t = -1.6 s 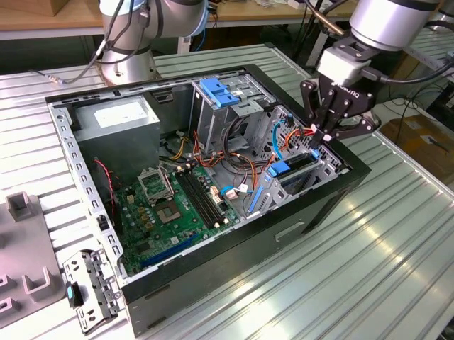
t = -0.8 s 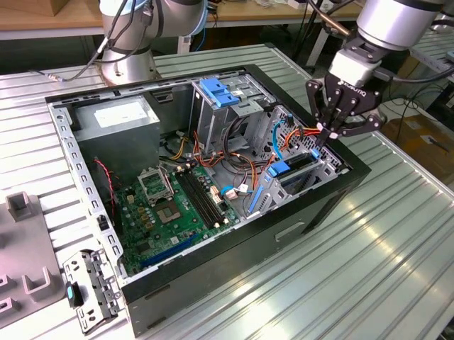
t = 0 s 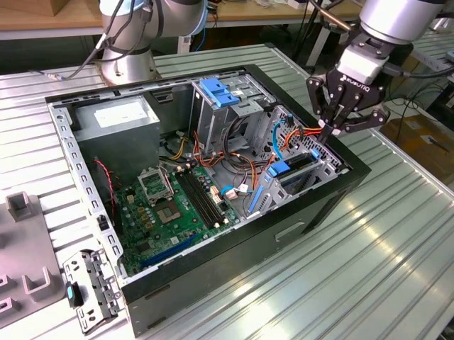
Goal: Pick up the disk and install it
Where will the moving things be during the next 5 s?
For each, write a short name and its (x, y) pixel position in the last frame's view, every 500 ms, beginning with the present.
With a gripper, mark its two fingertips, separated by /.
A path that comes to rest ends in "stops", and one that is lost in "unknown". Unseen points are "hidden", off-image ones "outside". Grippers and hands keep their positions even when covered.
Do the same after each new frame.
gripper: (324, 138)/(324, 138) (326, 133)/(326, 134) (326, 132)/(326, 132) (328, 129)/(328, 130) (330, 127)/(330, 127) (331, 125)/(331, 126) (332, 124)/(333, 124) (334, 121)/(334, 122) stops

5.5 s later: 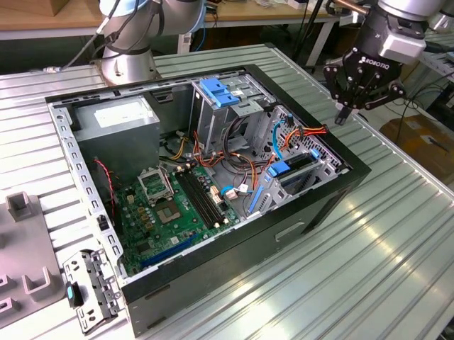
gripper: (340, 119)/(340, 119) (340, 120)/(340, 120) (335, 119)/(339, 120) (329, 120)/(341, 123) (327, 122)/(338, 124) (324, 125)/(335, 127) (324, 126)/(335, 127) (323, 127)/(333, 129) (326, 128)/(329, 128) stops

